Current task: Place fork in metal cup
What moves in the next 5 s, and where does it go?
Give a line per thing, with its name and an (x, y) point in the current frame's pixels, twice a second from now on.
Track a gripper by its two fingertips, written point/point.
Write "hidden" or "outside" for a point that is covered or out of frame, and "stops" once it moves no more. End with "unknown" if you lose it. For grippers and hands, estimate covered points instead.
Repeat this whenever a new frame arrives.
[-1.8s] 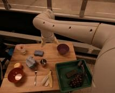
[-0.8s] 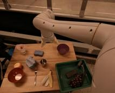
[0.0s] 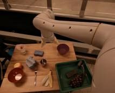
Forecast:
robot's right gripper: (45, 48)/(59, 46) (43, 47)/(57, 44) (42, 53)/(56, 49) (40, 60)/(53, 57) (39, 62)/(52, 59) (38, 63)/(51, 60) (35, 68)/(48, 65) (33, 72)/(46, 69) (32, 73)/(45, 70) (31, 73)/(44, 70) (30, 73)/(43, 69)

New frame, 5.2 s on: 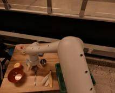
metal fork: (36, 77) (36, 77) (36, 77) (35, 77) (34, 77) (30, 74) (31, 71) (34, 65) (37, 58) (40, 56) (44, 57)
crumpled grey cloth: (31, 62) (31, 63) (30, 63) (30, 63) (30, 63) (33, 62) (35, 61) (36, 61) (35, 60) stops
robot's right gripper: (30, 72)/(42, 69) (28, 72)/(40, 68) (29, 73)/(41, 69) (31, 72)/(39, 70) (34, 71)/(36, 71) (33, 69)/(35, 68) (33, 66)/(35, 66) (35, 63)/(37, 62) (41, 57)/(43, 56) (45, 53)/(47, 53) (49, 54)/(51, 54)

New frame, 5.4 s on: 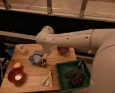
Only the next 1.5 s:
robot's right gripper: (49, 55)/(51, 55) (49, 56)/(51, 56) (48, 57)/(53, 58) (43, 58)/(55, 58)

